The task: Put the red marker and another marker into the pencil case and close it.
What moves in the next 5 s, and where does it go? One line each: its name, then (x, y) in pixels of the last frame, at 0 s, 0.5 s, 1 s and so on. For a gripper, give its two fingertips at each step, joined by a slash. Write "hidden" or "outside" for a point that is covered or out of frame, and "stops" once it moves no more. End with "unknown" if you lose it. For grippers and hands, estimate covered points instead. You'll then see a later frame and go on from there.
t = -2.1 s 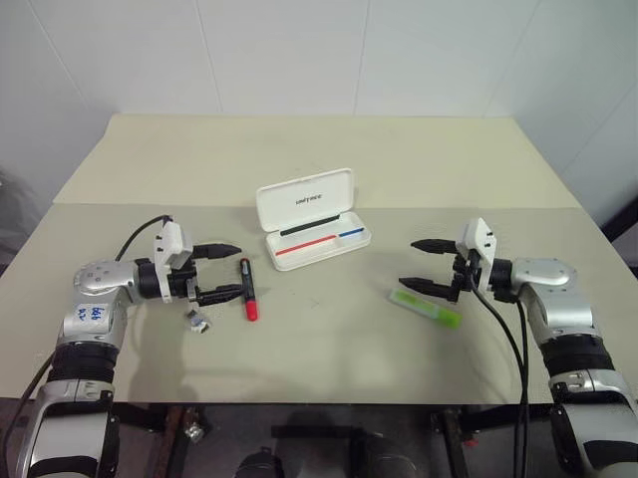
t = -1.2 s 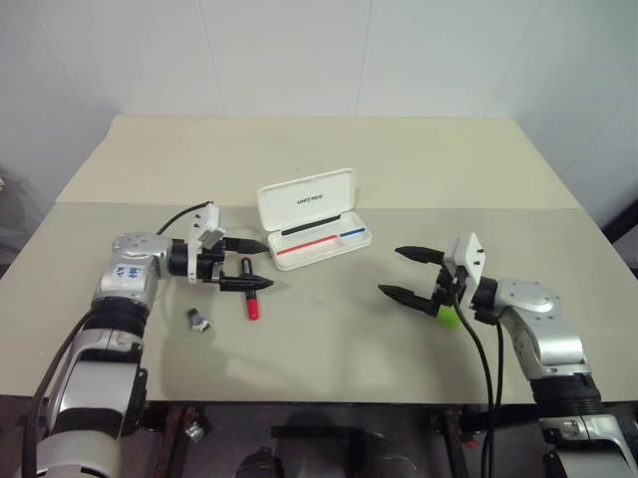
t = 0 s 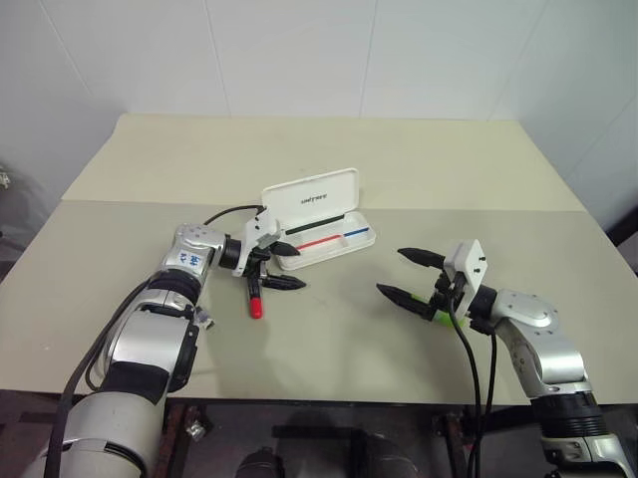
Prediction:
white pencil case: (317, 219) (314, 219) (313, 219) (309, 219) (301, 219) (299, 223) (321, 247) (336, 274) (338, 285) stops
left gripper: (301, 253)/(306, 285) (302, 255)/(304, 289) (299, 256)/(302, 287) (295, 255)/(299, 273) (283, 257)/(287, 268) (276, 263)/(279, 270) (287, 291)/(288, 299) (297, 315)/(297, 323) (297, 324)/(297, 332) (298, 326)/(297, 336) (306, 316)/(302, 347)
right gripper: (397, 250)/(376, 285) (397, 244)/(376, 279) (396, 240)/(375, 274) (395, 237)/(375, 271) (398, 236)/(380, 270) (403, 235)/(386, 268) (413, 231)/(397, 266) (429, 238)/(413, 272) (434, 247)/(421, 284) stops

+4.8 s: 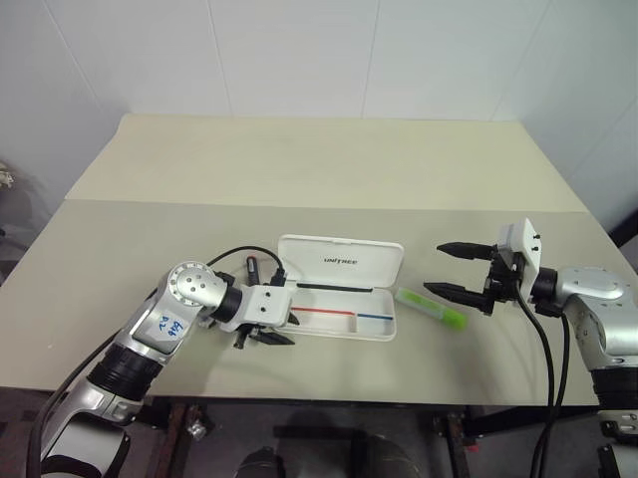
red and black marker: (255, 287) (255, 287) (255, 287) (255, 287) (255, 287) (255, 287) (255, 287) (240, 288) (222, 275) (267, 236) (302, 262)
left gripper: (300, 324)/(296, 344) (316, 304)/(311, 353) (281, 268)/(314, 303) (231, 233)/(277, 242) (221, 265)/(264, 265) (223, 275)/(269, 273) (227, 278)/(269, 279) (235, 277)/(252, 275) (219, 262)/(234, 263) (275, 222)/(285, 233) (314, 250)/(319, 266)
right gripper: (436, 247)/(423, 284) (434, 244)/(420, 281) (426, 241)/(417, 279) (421, 234)/(413, 271) (420, 231)/(412, 268) (418, 235)/(409, 271) (419, 234)/(409, 271) (420, 234)/(409, 271) (424, 233)/(413, 270) (429, 249)/(426, 292) (435, 254)/(428, 297)

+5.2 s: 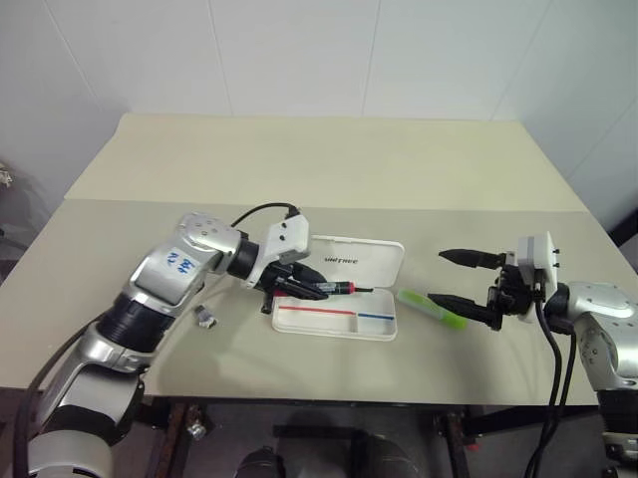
red and black marker: (313, 290) (333, 290) (335, 296) (336, 293) (331, 292) (329, 292) (326, 292) stops
green highlighter: (432, 309) (435, 311) (435, 311) (434, 310) (430, 308) (430, 300) (433, 279) (436, 259) (396, 237) (340, 272) (304, 317)
left gripper: (326, 280)/(329, 297) (346, 280)/(348, 297) (355, 279)/(355, 309) (351, 277)/(352, 321) (305, 281)/(311, 330) (263, 275)/(270, 327) (234, 280)/(236, 334) (204, 285)/(202, 340) (196, 275)/(195, 330) (197, 267)/(199, 319) (200, 265)/(204, 315)
right gripper: (438, 253)/(427, 295) (445, 255)/(429, 296) (445, 259)/(428, 298) (443, 264)/(426, 301) (431, 278)/(417, 312) (422, 280)/(410, 310) (424, 262)/(412, 285) (426, 245)/(413, 260) (384, 223)/(375, 243) (327, 261)/(323, 283) (291, 309)/(290, 331)

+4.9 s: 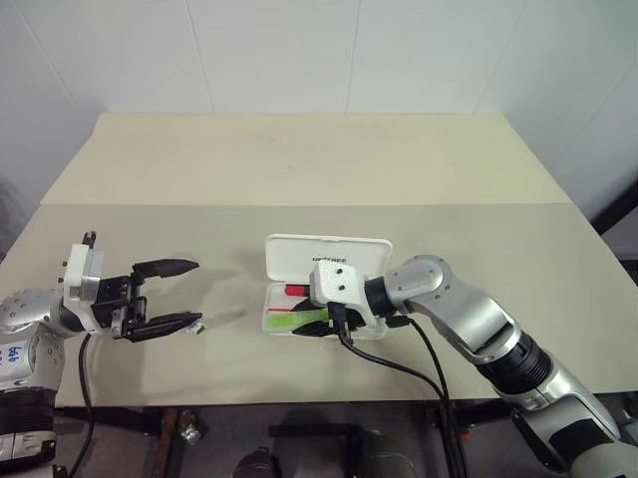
small gray eraser: (193, 322) (193, 322) (193, 322) (193, 322) (193, 322) (193, 322) hidden hidden (200, 316) (202, 305) (207, 280)
left gripper: (199, 265)/(203, 315) (202, 267)/(205, 319) (206, 268)/(208, 320) (206, 270)/(208, 323) (211, 272)/(224, 323) (209, 261)/(248, 282) (193, 287)/(237, 275) (179, 299)/(216, 289) (186, 307)/(209, 301) (193, 301)/(207, 298) (200, 281)/(214, 277)
right gripper: (291, 310)/(291, 332) (289, 307)/(287, 328) (294, 308)/(291, 329) (292, 300)/(289, 343) (310, 280)/(309, 328) (353, 260)/(356, 303) (366, 250)/(365, 290) (362, 252)/(362, 291) (363, 252)/(361, 291) (366, 249)/(363, 287) (373, 240)/(368, 278)

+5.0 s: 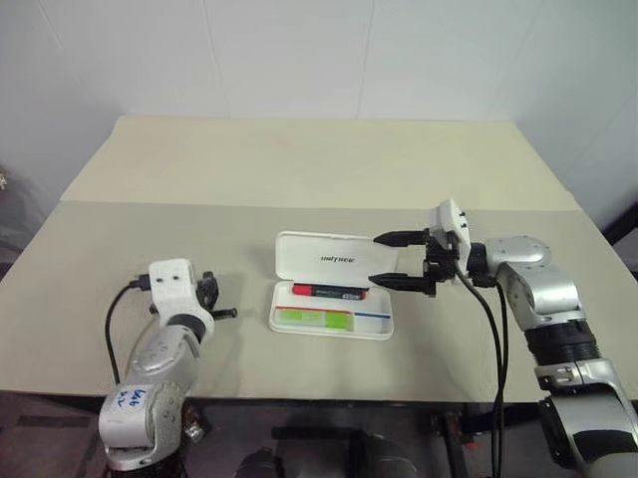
small gray eraser: (207, 280) (269, 225) (320, 274) (365, 303) (371, 310) (382, 317) (378, 325) stops
left gripper: (200, 281)/(214, 277) (268, 222)/(278, 230) (320, 269)/(325, 284) (368, 298)/(371, 312) (374, 302)/(378, 315) (383, 310)/(387, 323) (384, 309)/(385, 341) (390, 284)/(388, 334) (310, 257)/(315, 305) (261, 245)/(264, 267) (235, 226)/(237, 229)
right gripper: (373, 240)/(368, 278) (399, 268)/(399, 311) (428, 280)/(429, 328) (428, 301)/(428, 352) (429, 298)/(426, 347) (429, 295)/(423, 343) (428, 295)/(420, 341) (424, 285)/(417, 330) (420, 272)/(414, 316) (415, 266)/(412, 311) (414, 267)/(410, 311)

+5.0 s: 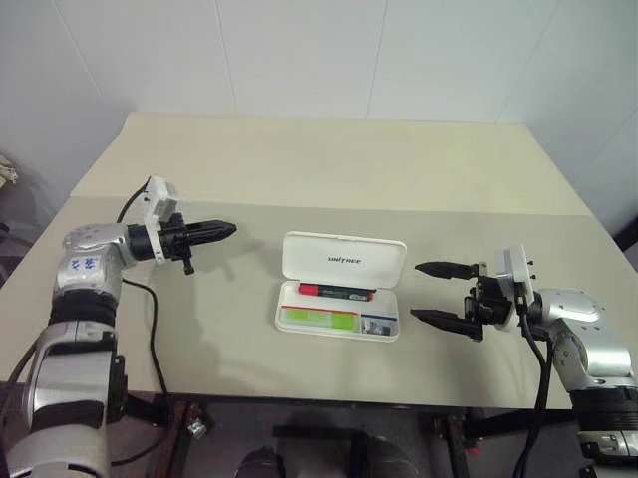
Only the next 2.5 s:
white pencil case: (341, 286) (339, 288) (337, 298) (336, 310) stops
left gripper: (235, 226)/(237, 229) (271, 230)/(273, 234) (292, 253)/(293, 258) (297, 280)/(297, 285) (308, 289)/(306, 294) (310, 283)/(309, 288)
right gripper: (414, 267)/(410, 311) (419, 271)/(412, 314) (430, 267)/(424, 311) (442, 249)/(441, 294) (434, 243)/(435, 290) (431, 237)/(428, 284)

